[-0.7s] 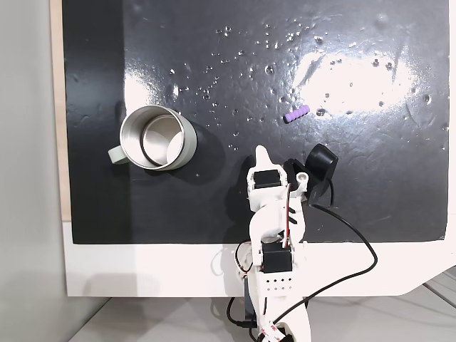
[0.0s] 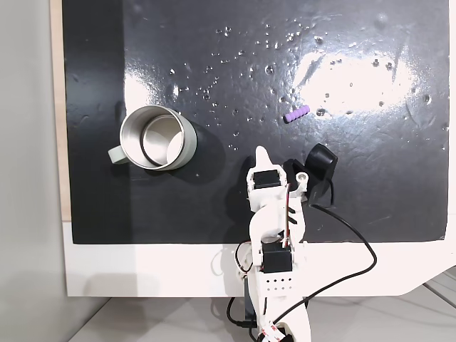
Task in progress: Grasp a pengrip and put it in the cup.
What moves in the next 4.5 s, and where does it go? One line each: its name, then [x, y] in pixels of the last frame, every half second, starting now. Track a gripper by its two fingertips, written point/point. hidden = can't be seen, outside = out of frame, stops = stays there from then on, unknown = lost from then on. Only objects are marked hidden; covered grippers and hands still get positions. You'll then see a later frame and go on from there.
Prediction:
gripper: [268, 147]/[268, 147] [280, 137]/[280, 137] [282, 124]/[282, 124] [292, 124]/[285, 104] [307, 121]/[300, 101] [305, 121]/[305, 120] [281, 116]/[281, 115] [212, 99]/[211, 98] [162, 124]/[161, 124] [162, 127]/[130, 102]

